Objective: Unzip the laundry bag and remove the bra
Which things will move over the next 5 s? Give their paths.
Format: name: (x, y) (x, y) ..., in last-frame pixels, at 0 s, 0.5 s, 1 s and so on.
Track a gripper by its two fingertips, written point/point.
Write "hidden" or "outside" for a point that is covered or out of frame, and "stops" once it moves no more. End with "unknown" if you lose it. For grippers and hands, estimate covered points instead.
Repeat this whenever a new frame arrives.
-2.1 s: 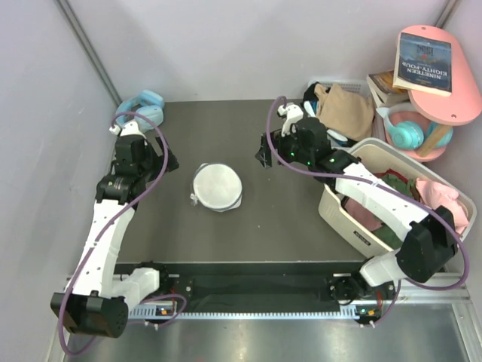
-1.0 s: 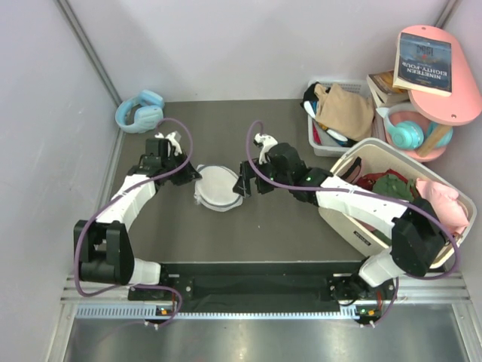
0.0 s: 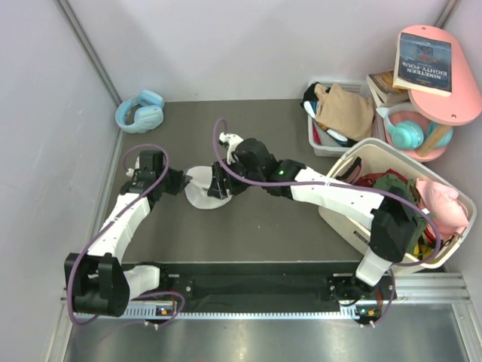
left gripper: (191, 177)/(191, 180) (194, 179)/(194, 182) (194, 179)/(194, 182) (194, 179)/(194, 182) (194, 179)/(194, 182) (198, 174)/(195, 181) (206, 160)/(196, 180) (206, 170)/(195, 187) (202, 178)/(200, 181) stops
right gripper: (209, 194)/(223, 198) (205, 198)/(218, 201) (203, 199)/(216, 201) (206, 197)/(215, 199) (209, 192)/(212, 195) (218, 191)/(220, 193) (214, 188)/(216, 190) (208, 191)/(210, 194) (213, 195)/(217, 197) (219, 193)/(230, 196) (219, 194)/(232, 197)

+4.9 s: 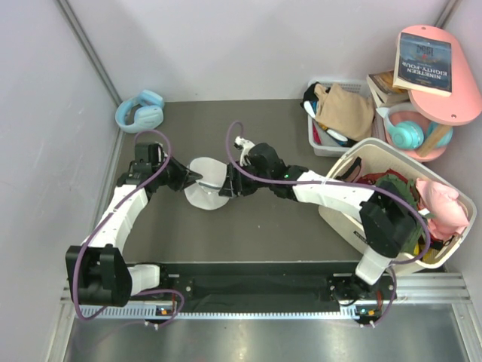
white mesh laundry bag: (207, 183) (208, 183) (207, 183) (207, 183) (206, 182) (208, 181) (218, 177) (240, 175) (236, 184) stops
left gripper: (203, 176)/(201, 179) (203, 176)/(202, 178) (203, 175)/(202, 178) (203, 174)/(202, 177) (203, 173)/(201, 176) (203, 173)/(202, 176) (207, 164)/(204, 168) (214, 148)/(202, 159) (206, 172)/(193, 186) (214, 179)/(207, 187) (221, 184)/(219, 186)
right gripper: (219, 195)/(232, 198) (216, 192)/(231, 195) (214, 192)/(229, 195) (214, 195)/(228, 197) (215, 194)/(225, 196) (221, 191)/(224, 193) (237, 186)/(239, 188) (241, 184)/(243, 187) (224, 201)/(226, 204) stops

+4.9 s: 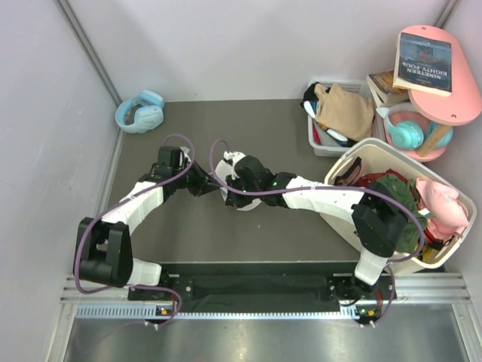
white mesh laundry bag: (239, 185) (237, 182) (238, 183) (235, 185) (236, 185) (235, 181) (234, 176) (230, 177) (230, 180) (230, 180) (227, 178)
left gripper: (221, 185)/(219, 187) (222, 179)/(220, 181) (221, 161)/(211, 172) (218, 180)/(207, 192) (218, 183)/(215, 187) (217, 176)/(216, 179) (218, 165)/(214, 170) (216, 174)/(203, 186) (213, 180)/(210, 184) (213, 181)/(212, 183) (210, 176)/(209, 178)
right gripper: (225, 202)/(227, 204) (239, 200)/(242, 202) (227, 200)/(229, 202) (218, 200)/(220, 202) (219, 201)/(222, 203) (240, 195)/(243, 197) (238, 191)/(240, 193) (221, 197)/(223, 199) (218, 199)/(220, 201) (223, 202)/(226, 204) (237, 197)/(240, 199)

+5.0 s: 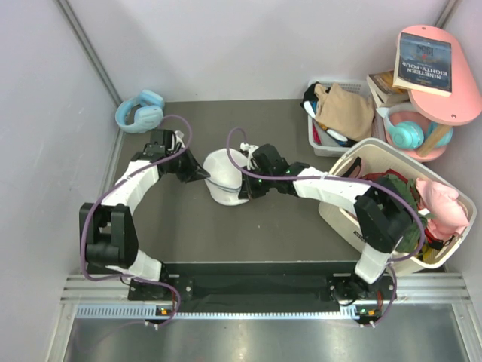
left gripper: (210, 175)/(209, 177) (211, 158)/(197, 169) (210, 181)/(197, 192) (213, 185)/(211, 188) (213, 185)/(212, 187) (212, 177)/(211, 180) (210, 175)/(209, 177) (209, 176)/(207, 178) (208, 177)/(206, 179) (206, 177)/(204, 180) (201, 172)/(186, 183)
right gripper: (239, 196)/(241, 198) (227, 201)/(229, 203) (216, 201)/(219, 204) (216, 203)/(218, 205) (220, 204)/(222, 206) (237, 200)/(240, 203) (238, 197)/(240, 199) (244, 192)/(246, 194) (251, 185)/(253, 187) (253, 179)/(256, 181) (250, 174)/(259, 177)

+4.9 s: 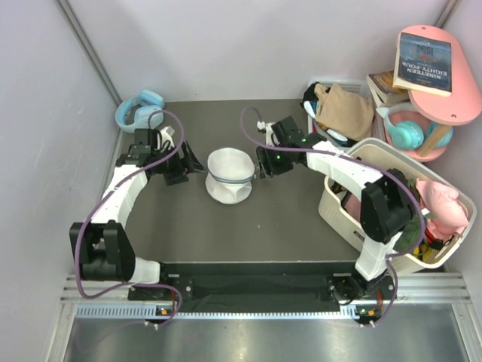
white mesh laundry bag: (230, 176) (230, 176) (230, 176) (230, 176) (230, 175) (230, 173) (234, 174) (241, 176) (246, 178) stops
left gripper: (204, 170)/(188, 180) (194, 178)/(178, 190) (192, 183)/(175, 195) (193, 182)/(176, 195) (200, 170)/(186, 184) (213, 162)/(201, 174) (215, 168)/(209, 175) (212, 176)/(209, 181) (209, 184)/(208, 186) stops
right gripper: (261, 176)/(269, 179) (220, 167)/(229, 172) (212, 169)/(219, 176) (215, 172)/(218, 175) (220, 166)/(222, 169) (221, 163)/(224, 165) (235, 165)/(238, 168) (258, 169)/(261, 173) (276, 172)/(281, 179) (240, 163)/(248, 169) (230, 171)/(238, 174)

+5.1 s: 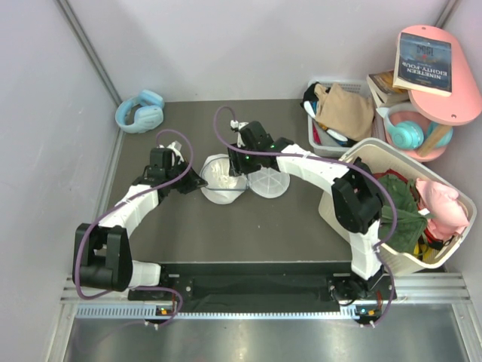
white bra: (224, 175) (222, 174) (223, 173) (232, 170) (273, 133) (355, 126) (373, 155) (365, 162) (361, 164) stops
right gripper: (230, 173)/(237, 176) (229, 172)/(234, 174) (231, 168)/(233, 170) (240, 156)/(242, 159) (285, 125)/(288, 128) (361, 123)/(363, 128) (372, 149)/(377, 156) (343, 134)/(357, 145) (290, 144)/(303, 149) (267, 165)/(277, 167) (280, 176)/(289, 178)

